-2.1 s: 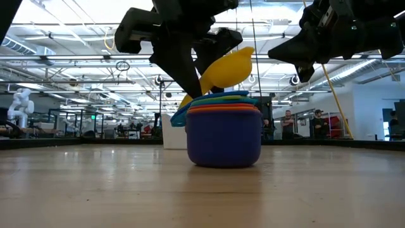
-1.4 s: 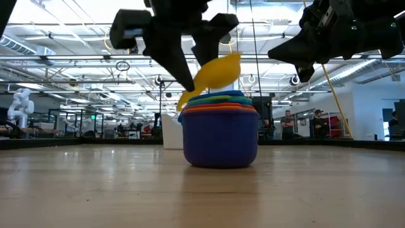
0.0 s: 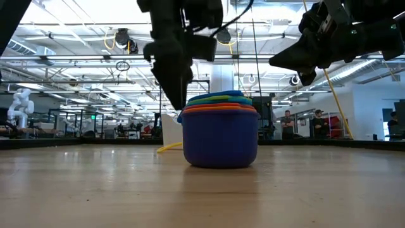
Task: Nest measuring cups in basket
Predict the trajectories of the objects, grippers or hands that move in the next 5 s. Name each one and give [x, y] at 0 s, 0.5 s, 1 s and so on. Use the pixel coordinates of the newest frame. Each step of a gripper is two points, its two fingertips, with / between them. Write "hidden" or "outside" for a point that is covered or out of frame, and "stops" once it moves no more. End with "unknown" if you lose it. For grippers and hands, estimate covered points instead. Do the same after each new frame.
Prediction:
robot's left gripper: [183, 111]/[179, 109] [179, 121]/[178, 122] [172, 145]/[175, 147] [170, 149]/[174, 151] [170, 153]/[171, 154] [172, 122]/[172, 121] [173, 127]/[179, 123] [168, 145]/[189, 138] [179, 141]/[197, 133] [165, 143]/[181, 141] [150, 138]/[164, 138]
robot's right gripper: [273, 60]/[273, 60] [274, 63]/[274, 63] [274, 64]/[274, 64] [275, 66]/[275, 66] stops

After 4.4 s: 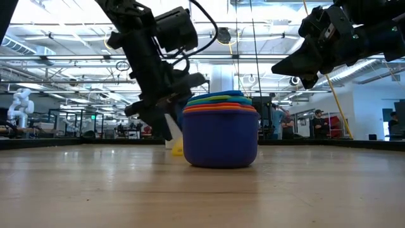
yellow measuring cup: [186, 148] [184, 148] [182, 148] [180, 148] [180, 147] [177, 147] [173, 142] [168, 133] [182, 86] [192, 50] [203, 55]
robot's left gripper: [173, 141]/[189, 137] [146, 142]/[161, 142] [178, 128]/[193, 123] [175, 120]/[191, 116] [169, 136]/[197, 133] [166, 153]/[188, 155] [160, 153]/[171, 155] [151, 145]/[159, 146] [161, 98]/[162, 96] [182, 70]/[166, 75] [203, 58]/[182, 64]

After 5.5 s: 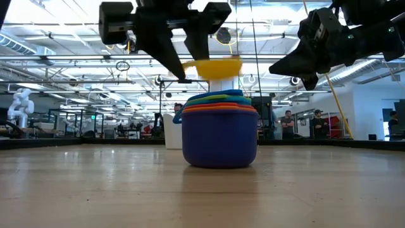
yellow measuring cup: [216, 68] [213, 86] [211, 101] stops
robot's left gripper: [207, 74]/[184, 79] [211, 88]/[183, 95] [207, 80]/[187, 87] [157, 53]/[156, 53] [128, 85]/[128, 85] [140, 127]/[140, 127] [157, 117]/[157, 117] [163, 123]/[163, 122] [176, 116]/[176, 116] [179, 145]/[179, 145] [188, 142]/[187, 142]
robot's right gripper: [273, 67]/[273, 67] [273, 69]/[273, 69] [271, 62]/[271, 62] [253, 59]/[253, 59] [259, 76]/[259, 76] [278, 78]/[278, 78] [278, 80]/[278, 80] [294, 111]/[294, 111] [294, 136]/[294, 136] [253, 114]/[253, 114] [243, 143]/[243, 143]

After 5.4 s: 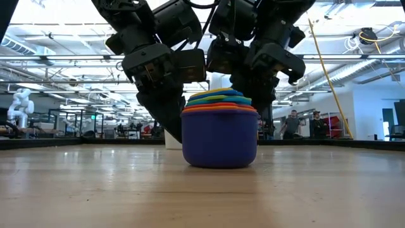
yellow measuring cup: [213, 101] [213, 101] [213, 102] [213, 102] [213, 102] [213, 102] [213, 102] [213, 102] [214, 102] [219, 100] [223, 98]
teal measuring cup: [218, 120] [218, 120] [218, 121] [218, 121] [218, 121] [218, 121] [218, 121] [218, 121] [218, 120] [219, 115] [219, 111]
orange measuring cup: [219, 127] [219, 127] [219, 127] [219, 127] [219, 127] [219, 127] [219, 127] [219, 127] [219, 126] [218, 121] [217, 116]
red measuring cup: [220, 133] [220, 133] [220, 133] [220, 133] [220, 133] [220, 133] [220, 133] [220, 133] [219, 132] [217, 126] [215, 120]
purple measuring cup: [220, 139] [220, 139] [220, 139] [220, 139] [220, 139] [220, 139] [220, 139] [220, 139] [219, 137] [215, 131] [212, 125]
robot's left gripper: [189, 142]/[188, 142] [175, 146]/[175, 146] [189, 119]/[188, 119] [172, 95]/[170, 94] [209, 60]/[199, 60] [212, 70]/[193, 73] [220, 84]/[190, 95] [219, 95]/[185, 107] [219, 119]/[183, 129] [221, 125]/[189, 135] [214, 126]/[199, 130]
robot's right gripper: [233, 135]/[233, 135] [231, 131]/[231, 131] [226, 119]/[226, 119] [232, 79]/[232, 79] [267, 34]/[267, 34] [275, 38]/[275, 38] [273, 43]/[273, 43] [272, 43]/[272, 43] [271, 43]/[271, 43] [265, 59]/[265, 59] [263, 60]/[263, 60]

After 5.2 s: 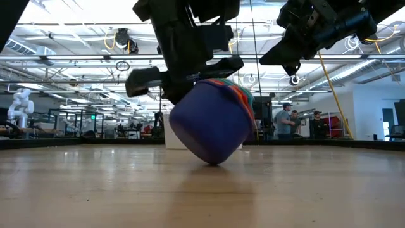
yellow measuring cup: [225, 97] [212, 104] [201, 109] [200, 104] [198, 100] [197, 103] [196, 107] [196, 108] [195, 110] [194, 116] [198, 115]
blue measuring cup: [223, 101] [211, 108] [202, 112] [200, 108] [199, 103] [199, 109] [200, 114] [201, 119] [200, 120] [200, 119] [204, 119]
green measuring cup: [221, 105] [211, 111] [202, 115] [201, 111] [199, 106] [201, 112] [202, 118] [202, 122] [202, 123] [203, 123] [206, 122]
teal measuring cup: [219, 109] [210, 115] [203, 118] [201, 114] [200, 110] [202, 116] [203, 121] [204, 125] [204, 126] [206, 126] [209, 126]
orange measuring cup: [216, 113] [209, 118] [203, 121] [202, 118] [201, 114] [203, 119] [205, 125] [206, 129] [206, 130] [208, 130] [211, 130]
red measuring cup: [214, 118] [209, 122] [204, 125] [203, 121] [202, 118] [204, 123] [207, 128] [208, 132] [208, 134] [211, 134] [214, 134]
purple measuring cup: [211, 122] [208, 126] [205, 129] [204, 125] [203, 122] [206, 127] [209, 132] [210, 136] [211, 138] [214, 138] [217, 138]
robot's left gripper: [214, 127]/[204, 131] [210, 119]/[208, 121] [176, 125]/[176, 128] [175, 122]/[176, 125] [176, 121]/[176, 124] [176, 124]/[177, 127] [174, 132]/[176, 139] [171, 132]/[173, 146] [169, 129]/[170, 139] [167, 126]/[170, 130] [179, 130]/[181, 126]
robot's right gripper: [263, 60]/[263, 60] [263, 61]/[263, 61] [265, 64]/[265, 64] [236, 57]/[236, 57] [218, 92]/[218, 92] [218, 96]/[218, 96] [221, 103]/[221, 103] [223, 108]/[223, 108] [223, 108]/[223, 108] [227, 82]/[227, 82] [256, 64]/[256, 64]

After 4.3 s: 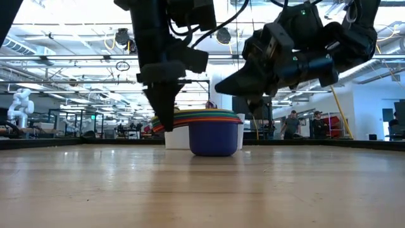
yellow measuring cup: [192, 116] [197, 115] [200, 115] [202, 115] [204, 115] [203, 114] [202, 114] [203, 75] [198, 82] [199, 101] [199, 120]
blue measuring cup: [199, 120] [203, 119] [205, 119] [208, 119] [209, 118] [208, 118] [207, 117] [207, 79] [201, 84] [201, 103] [202, 122]
green measuring cup: [201, 123] [206, 122] [208, 122] [210, 122] [211, 122] [210, 121] [209, 120] [209, 81] [202, 86] [202, 105] [203, 124]
teal measuring cup: [204, 126] [208, 126] [210, 126] [212, 126] [213, 125] [213, 125] [211, 124] [211, 85] [204, 89] [204, 108] [204, 127]
orange measuring cup: [206, 130] [211, 130] [213, 130] [215, 130] [216, 130] [215, 130] [214, 129] [213, 88] [206, 92] [206, 110] [206, 129]
red measuring cup: [209, 134] [213, 134] [215, 134] [217, 134] [218, 134] [218, 134] [216, 133] [215, 91] [207, 94] [207, 113] [208, 132]
purple measuring cup: [212, 138] [216, 138] [218, 138] [220, 138] [221, 138] [220, 138] [219, 138] [217, 95] [209, 96] [209, 115] [209, 134]
robot's left gripper: [166, 127]/[169, 133] [174, 129]/[176, 128] [190, 127]/[189, 125] [198, 125]/[188, 126] [193, 138]/[179, 139] [186, 139]/[180, 139] [181, 139]/[176, 140] [185, 105]/[181, 104] [180, 98]/[179, 98] [185, 124]/[183, 124] [188, 128]/[186, 129]
robot's right gripper: [222, 91]/[222, 91] [241, 64]/[241, 64] [274, 66]/[274, 66] stops

